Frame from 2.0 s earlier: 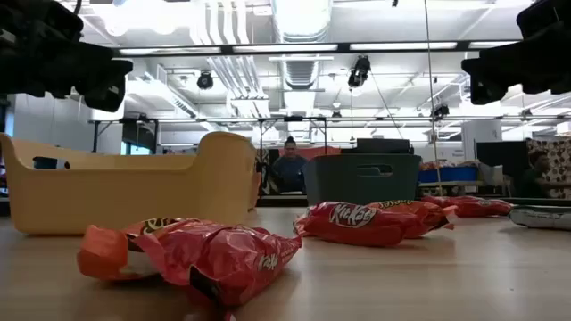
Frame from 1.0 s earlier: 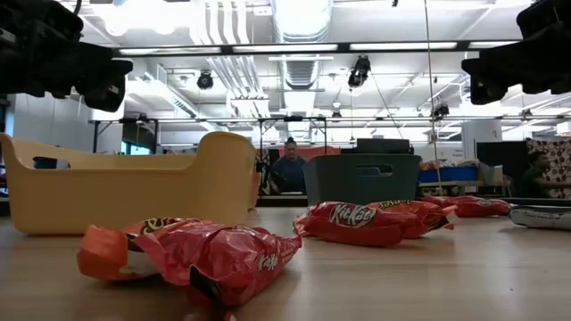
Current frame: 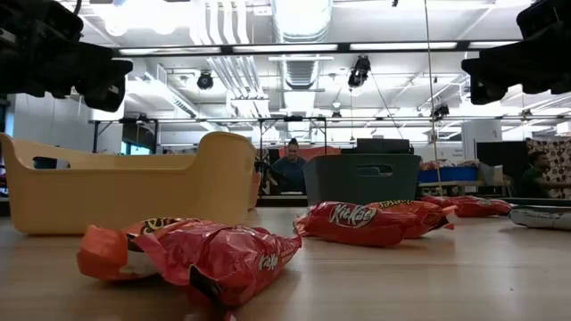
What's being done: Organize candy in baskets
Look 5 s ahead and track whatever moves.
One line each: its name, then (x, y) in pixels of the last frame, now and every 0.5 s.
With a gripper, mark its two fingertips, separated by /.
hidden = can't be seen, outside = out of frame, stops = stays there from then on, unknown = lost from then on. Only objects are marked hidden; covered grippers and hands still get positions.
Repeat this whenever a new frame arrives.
robot's left gripper: (128, 67)/(113, 59) outside outside outside outside outside outside (295, 15)/outside (299, 149)/(282, 142) (275, 210)/(241, 231) (280, 259)/(259, 295)
robot's right gripper: (477, 71)/(463, 78) (451, 67)/(445, 79) (448, 68)/(444, 83) (448, 66)/(444, 82) (454, 63)/(448, 79) (460, 48)/(454, 66) (460, 38)/(455, 55) (465, 58)/(463, 74) (486, 62)/(486, 79) (492, 64)/(492, 81) (491, 64)/(491, 81)

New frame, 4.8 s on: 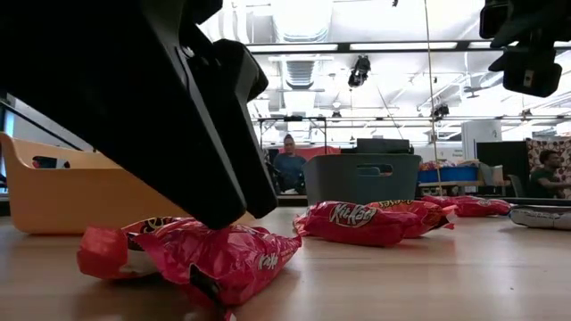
red KitKat candy bar: (219, 265) (235, 267) (247, 260) (263, 147) (259, 89) (238, 113) (217, 136) hidden hidden hidden hidden
robot's left gripper: (274, 219)/(249, 239) (281, 262)/(263, 295) (275, 276)/(273, 278) (300, 164)/(300, 164) outside (237, 60)/(237, 60) (219, 127)/(219, 127) (227, 138)/(229, 138) (228, 131)/(233, 130) (248, 68)/(249, 62) (228, 57)/(229, 52)
robot's right gripper: (491, 64)/(492, 81) (491, 64)/(491, 81) (491, 64)/(491, 81) (491, 64)/(491, 81) (478, 63)/(477, 79) (444, 85)/(446, 96) (437, 112)/(440, 118) (431, 127)/(435, 133) (457, 108)/(462, 122) (558, 157)/(566, 164) (541, 179)/(560, 189)

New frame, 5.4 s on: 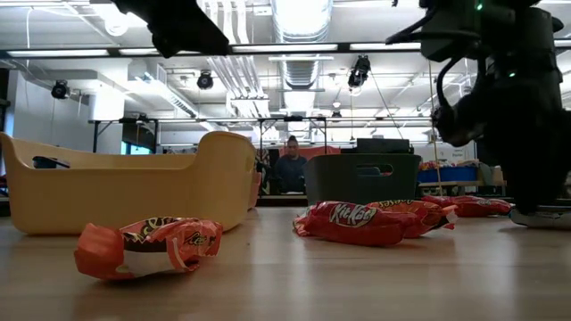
silver-white candy bar: (543, 218) (543, 207) (496, 145) (369, 91) (355, 138) hidden hidden hidden hidden hidden hidden
robot's left gripper: (224, 50)/(225, 44) (227, 59)/(228, 54) (227, 58)/(228, 53) (218, 63)/(218, 56) (195, 77)/(196, 69) (178, 89)/(178, 81) (92, 55)/(93, 37) outside outside outside outside
robot's right gripper: (528, 214)/(542, 217) (524, 219)/(527, 219) (443, 127)/(445, 131) (344, 77)/(346, 78) (337, 131)/(341, 130) (333, 131)/(340, 129) (335, 116)/(340, 118) (338, 118)/(343, 120) (338, 117)/(342, 121) (345, 122)/(350, 125) (345, 122)/(349, 125)

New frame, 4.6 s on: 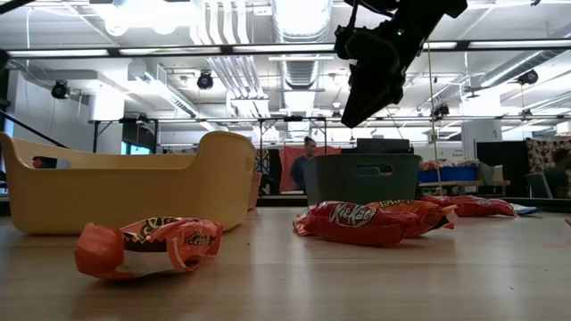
orange Reese's candy: hidden hidden hidden hidden (102, 3) (113, 41) (133, 97) (138, 123) (128, 122) hidden hidden
robot's left gripper: outside outside outside outside outside (141, 14)/(141, 14) (151, 103)/(151, 103) (148, 117)/(148, 117) (146, 107)/(146, 107) (133, 132)/(127, 131) (154, 113)/(137, 109)
robot's right gripper: (345, 122)/(349, 125) (345, 122)/(349, 125) (345, 121)/(349, 124) (351, 117)/(354, 122) (368, 88)/(366, 97) (374, 59)/(369, 70) (360, 63)/(358, 69) (352, 64)/(354, 66) (342, 50)/(347, 55) (345, 57)/(350, 62) (357, 63)/(360, 71)

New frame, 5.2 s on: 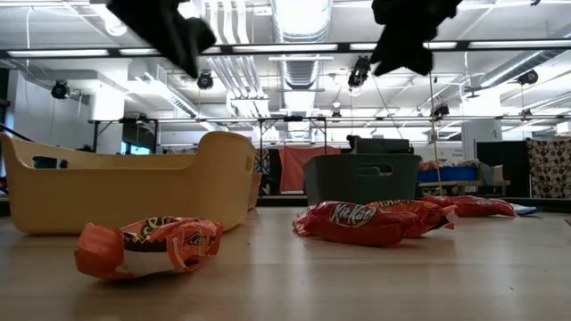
red KitKat candy bar: (475, 207) (475, 207) (475, 207) (475, 207) (475, 207) (475, 207) (476, 206) (466, 177) (369, 90) (295, 56) (258, 87)
robot's left gripper: (195, 70)/(183, 62) outside (206, 12)/outside (211, 12)/(210, 0) (209, 18)/(208, 7) (209, 18)/(208, 7) (210, 16)/(209, 6) (210, 16)/(209, 6) (210, 17)/(210, 7) (201, 23)/(201, 13) (181, 47)/(181, 37)
robot's right gripper: (376, 61)/(380, 72) (493, 75)/(497, 85) (495, 120)/(489, 123) (479, 163)/(474, 158) (478, 172)/(470, 167) (483, 197)/(478, 192) (484, 206)/(482, 204) (462, 173)/(462, 173) (366, 86)/(366, 87) (292, 62)/(293, 63) (256, 90)/(257, 90)

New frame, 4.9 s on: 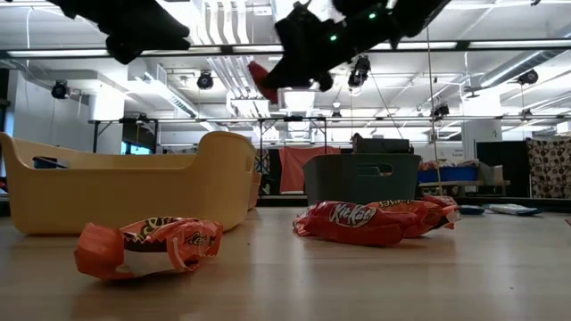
red KitKat candy bar: (263, 82) (238, 105) (222, 122) hidden hidden hidden hidden hidden hidden hidden hidden
robot's left gripper: (185, 45)/(185, 36) (164, 46)/(161, 35) (156, 49)/(152, 38) (156, 52)/(152, 41) (147, 31)/(141, 17) outside outside outside outside outside outside
robot's right gripper: (263, 85)/(264, 85) (238, 105)/(239, 105) (224, 127)/(225, 128) (221, 131)/(230, 132) (239, 94)/(248, 97) (295, 20)/(297, 30) outside outside stops

